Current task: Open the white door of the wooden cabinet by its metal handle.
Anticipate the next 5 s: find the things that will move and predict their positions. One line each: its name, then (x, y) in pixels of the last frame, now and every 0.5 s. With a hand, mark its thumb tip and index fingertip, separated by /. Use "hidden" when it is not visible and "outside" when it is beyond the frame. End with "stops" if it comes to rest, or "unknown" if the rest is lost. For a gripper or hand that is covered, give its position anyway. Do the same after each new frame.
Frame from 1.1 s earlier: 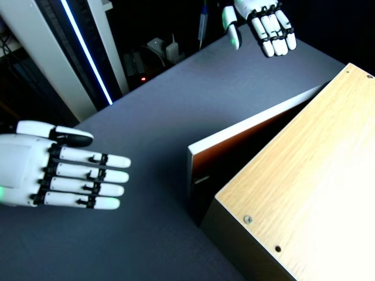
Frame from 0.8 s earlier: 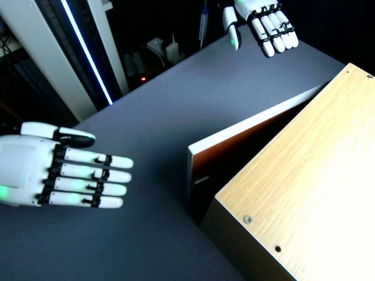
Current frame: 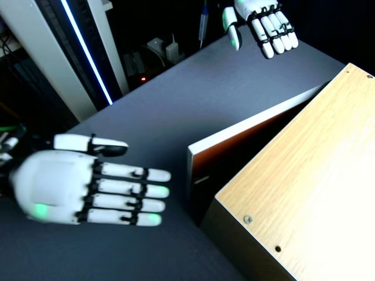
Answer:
white cabinet door with brown inner face: (244, 145) (244, 145) (241, 139) (237, 130) (235, 123) (235, 115) (236, 106) (238, 98) (241, 93) (245, 88) (249, 84)
left white robot hand: (127, 148)/(170, 176) (143, 152)/(188, 183) (147, 143)/(194, 170) (148, 129)/(196, 148) (145, 117)/(194, 131) (143, 105)/(192, 117) (145, 94)/(192, 101) (148, 83)/(194, 86) (155, 76)/(201, 76) (163, 69)/(209, 66) (170, 59)/(215, 54)

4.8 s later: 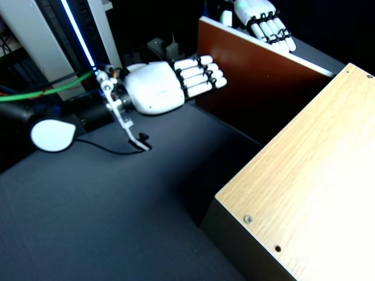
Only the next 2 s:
white cabinet door with brown inner face: (247, 85) (251, 82) stops
left white robot hand: (166, 63)/(212, 60) (175, 54)/(217, 49) (178, 52)/(219, 44) (164, 70)/(209, 70) (151, 88)/(199, 96)
right white robot hand: (231, 48)/(268, 56) (236, 46)/(265, 50) (236, 44)/(265, 49) (240, 43)/(271, 46) (244, 41)/(277, 43)

